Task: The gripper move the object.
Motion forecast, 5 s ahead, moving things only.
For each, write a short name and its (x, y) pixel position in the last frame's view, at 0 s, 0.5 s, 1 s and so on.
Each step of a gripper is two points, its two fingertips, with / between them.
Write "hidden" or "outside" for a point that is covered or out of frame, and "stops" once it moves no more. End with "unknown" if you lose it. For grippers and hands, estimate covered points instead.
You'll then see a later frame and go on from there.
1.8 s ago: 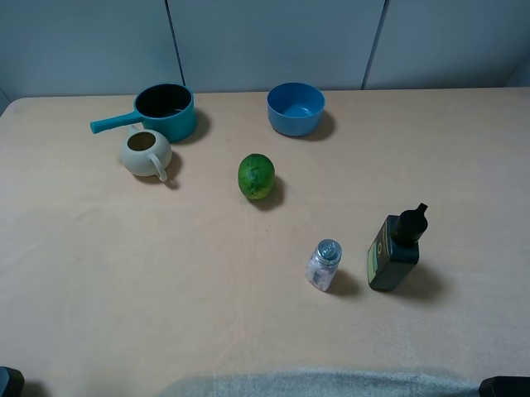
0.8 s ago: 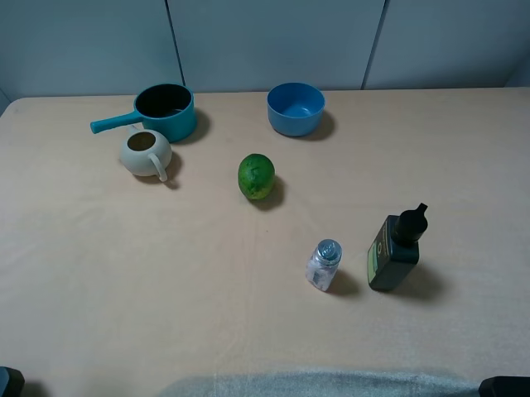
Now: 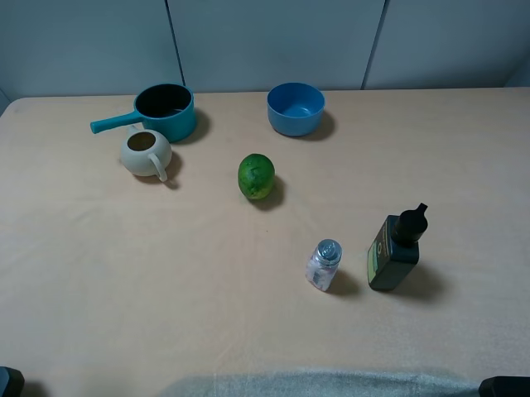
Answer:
black robot gripper: outside outside outside (423, 57)/(498, 36) (353, 54)/(428, 32) (293, 64)/(364, 48) (268, 88)/(338, 77) (248, 114)/(317, 108) (233, 141)/(299, 137) (227, 164)/(289, 159) (228, 180)/(286, 174)

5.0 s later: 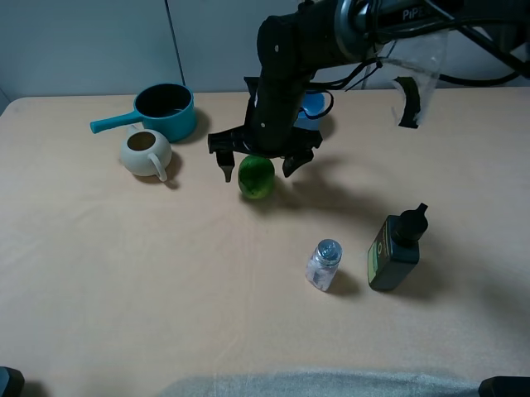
green lime: (256, 176) (256, 176) (257, 175) (258, 172) (260, 170) (264, 161) (270, 146) (281, 133) (303, 123) (333, 110) (363, 95)
black robot gripper: (228, 181)/(286, 175) (230, 187)/(285, 182) (233, 189)/(283, 185) (236, 186)/(281, 182) (239, 183)/(279, 180) (242, 175)/(281, 172) (246, 162)/(288, 159) (255, 150)/(301, 146) (276, 141)/(323, 138) (305, 128)/(351, 127) (335, 110)/(380, 111)

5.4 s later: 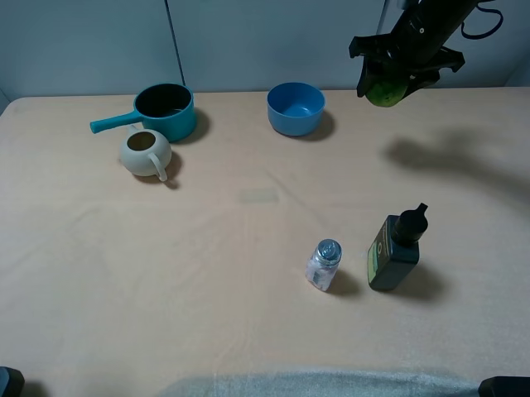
green lime: (387, 84) (381, 85) (373, 89) (367, 101) (365, 106) (361, 109) stops
black robot gripper: (359, 96)/(402, 98) (356, 95)/(396, 97) (351, 98)/(388, 99) (346, 109)/(381, 110) (345, 114)/(380, 114) (340, 114)/(381, 114) (336, 113)/(382, 114) (337, 105)/(385, 107) (343, 89)/(394, 91) (358, 72)/(414, 75) (377, 56)/(439, 60)

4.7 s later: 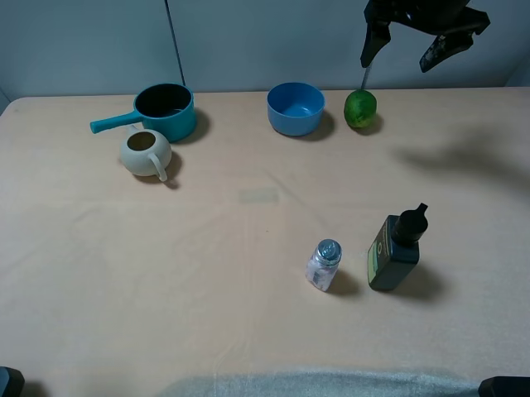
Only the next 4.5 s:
black robot gripper: (364, 66)/(422, 69) (383, 50)/(449, 54) (393, 5)/(465, 11) (443, 6)/(526, 11) (515, 43)/(528, 45) outside outside outside outside outside

